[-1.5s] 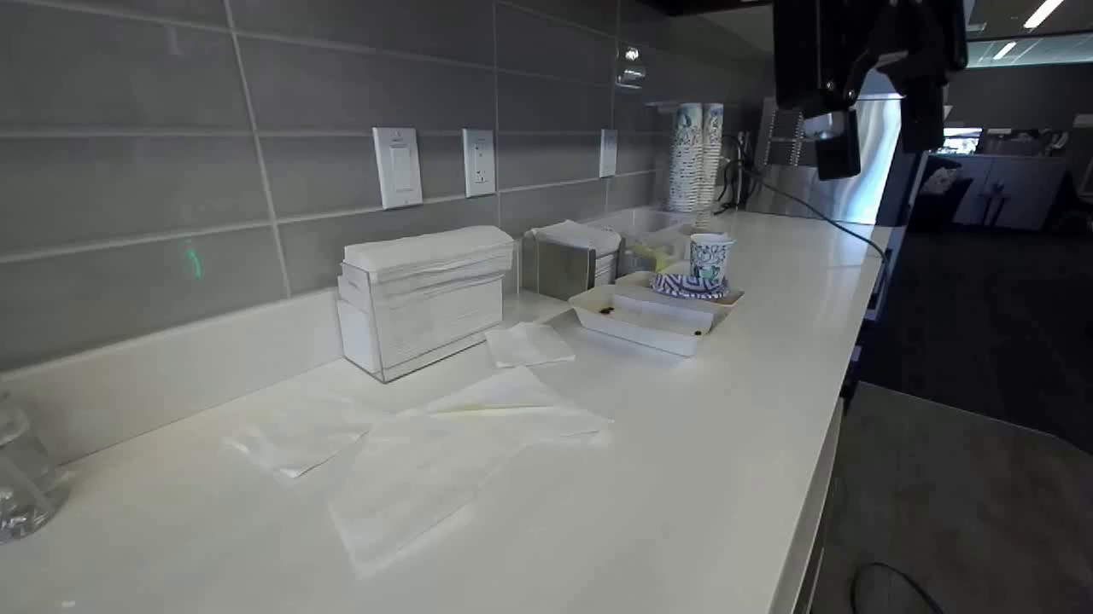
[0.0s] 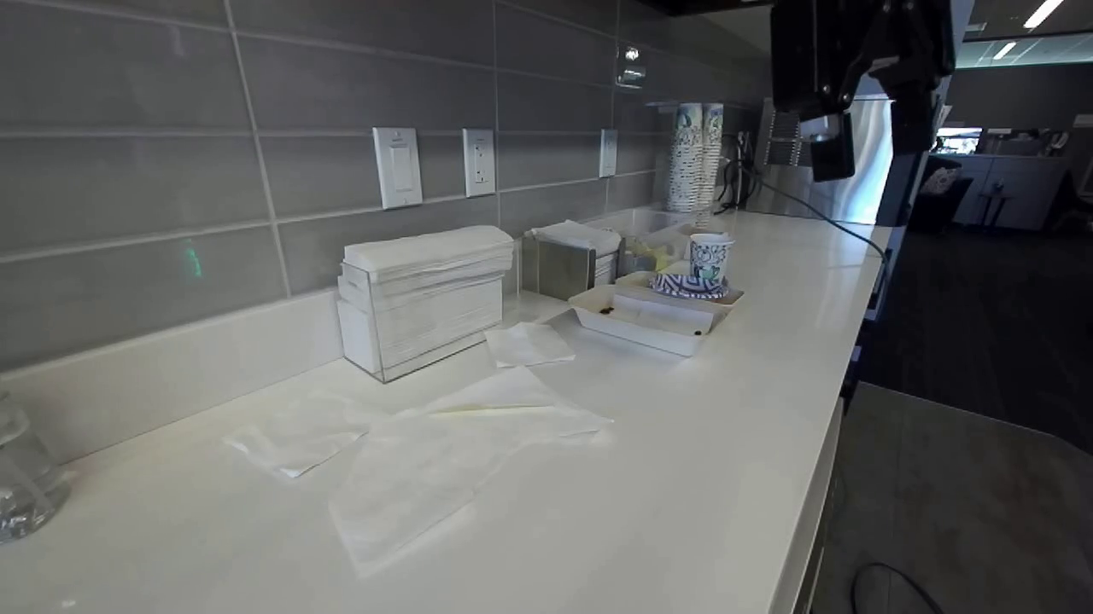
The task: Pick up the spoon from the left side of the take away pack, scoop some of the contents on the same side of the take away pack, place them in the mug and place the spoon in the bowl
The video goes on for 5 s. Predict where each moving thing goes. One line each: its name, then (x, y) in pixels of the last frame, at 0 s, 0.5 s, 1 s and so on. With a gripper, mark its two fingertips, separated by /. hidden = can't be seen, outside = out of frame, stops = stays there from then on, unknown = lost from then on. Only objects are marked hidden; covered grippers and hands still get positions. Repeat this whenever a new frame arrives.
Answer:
gripper: (909, 154)/(837, 179) (761, 191)/(705, 206) (744, 227)/(709, 248) (721, 257)/(697, 277) (710, 269)/(686, 288) (702, 269)/(677, 287) (666, 273)/(643, 291) (643, 286)/(625, 304) (639, 280)/(624, 298) (642, 280)/(629, 297) (625, 278)/(616, 298)

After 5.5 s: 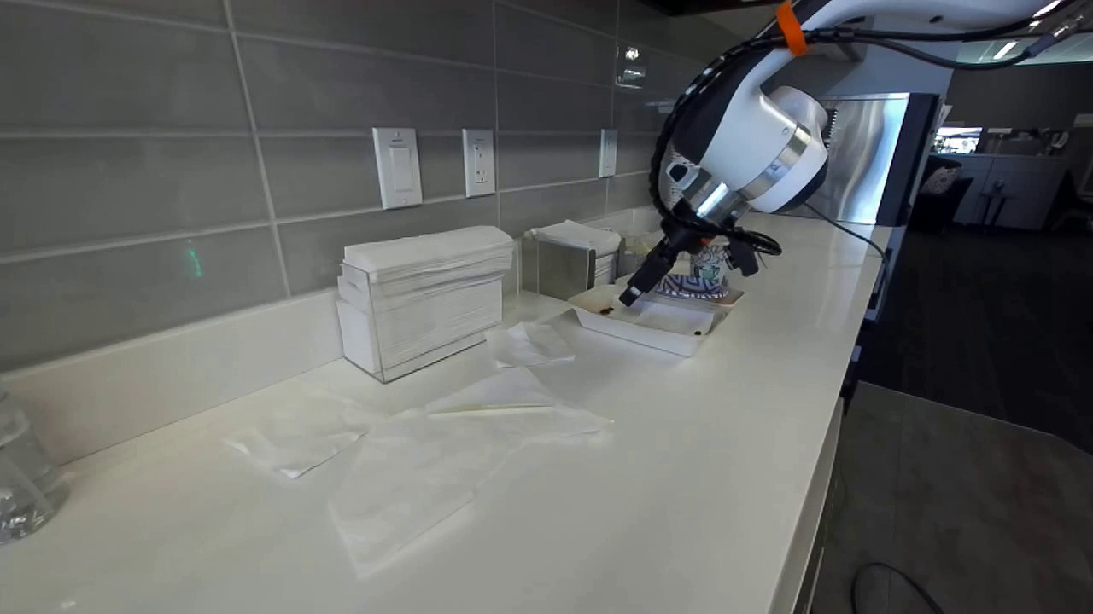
gripper: (631, 288)/(625, 303) (640, 304)/(636, 314) (641, 317)/(638, 325) (642, 327)/(640, 332) (642, 329)/(641, 331) (659, 311)/(659, 313) (669, 298)/(668, 300) (663, 300)/(662, 301) (661, 300)/(660, 300) (656, 305)/(655, 306) (648, 306)/(647, 306)

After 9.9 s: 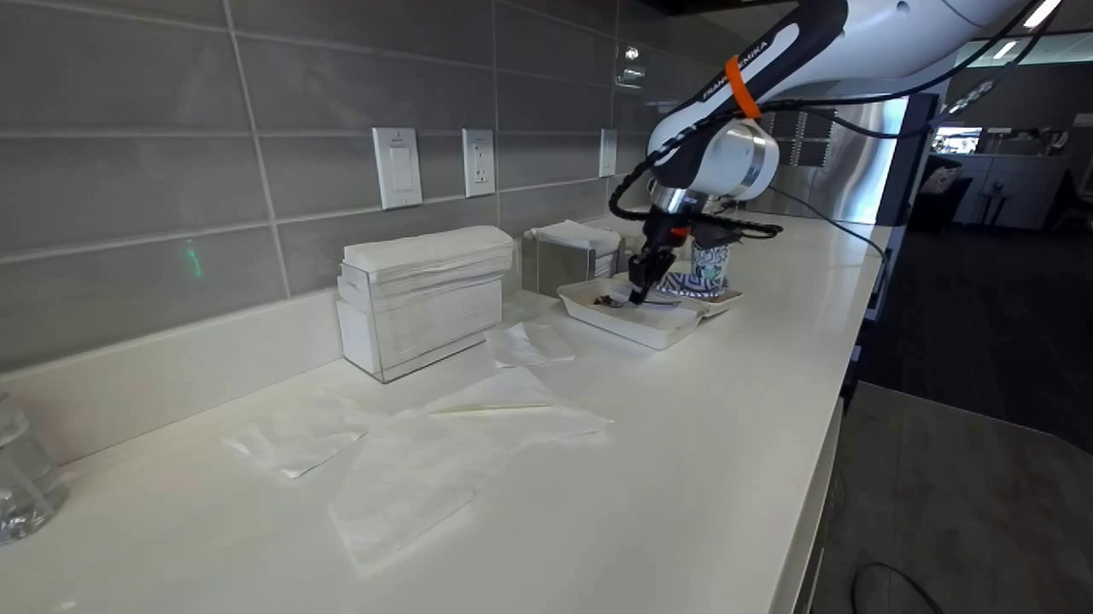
black plastic spoon: (637, 304) (646, 284) (681, 266) (709, 238) (724, 221) (732, 219) (726, 222) (721, 225) (715, 230) hidden hidden
gripper: (638, 302)/(636, 303) (648, 281)/(646, 282) (687, 262)/(686, 264) (711, 236)/(709, 238) (733, 217)/(731, 218) (743, 218)/(740, 220) (728, 223)/(726, 225) (729, 215)/(727, 218) (734, 206)/(733, 210) stops

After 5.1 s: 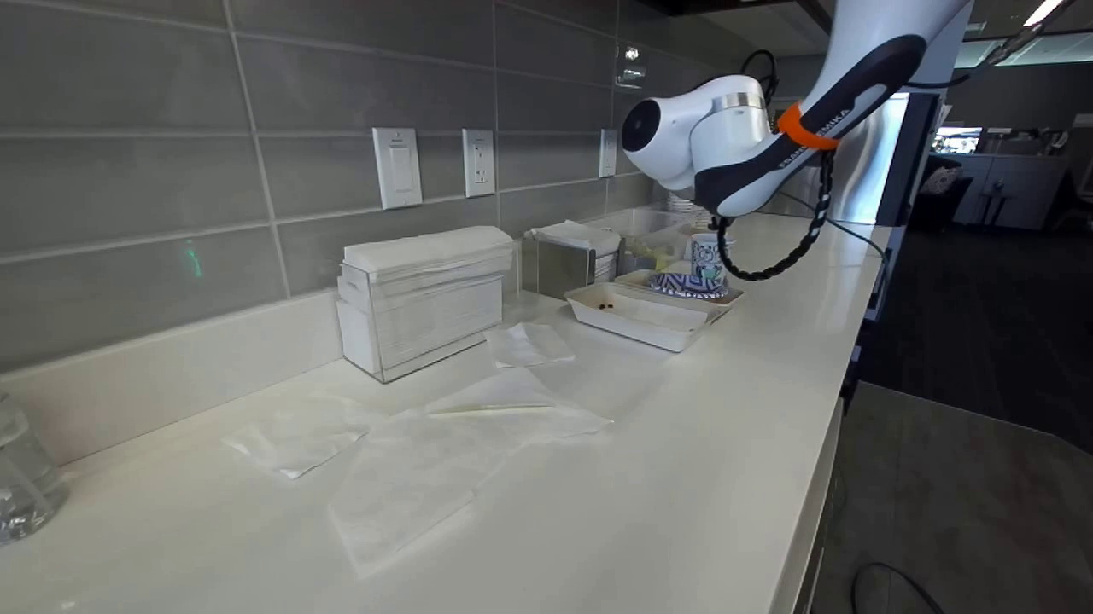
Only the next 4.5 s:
black plastic spoon: hidden hidden (701, 216) (698, 264) (692, 276) (678, 266) (684, 277) (688, 288) stops
gripper: (735, 206)/(736, 210) (737, 184)/(737, 188) (709, 201)/(708, 205) (700, 262)/(699, 265) (693, 274)/(691, 275) (676, 267)/(673, 267) (686, 278)/(683, 279) (690, 292)/(687, 292) (695, 294)/(688, 295) (706, 256)/(683, 263)

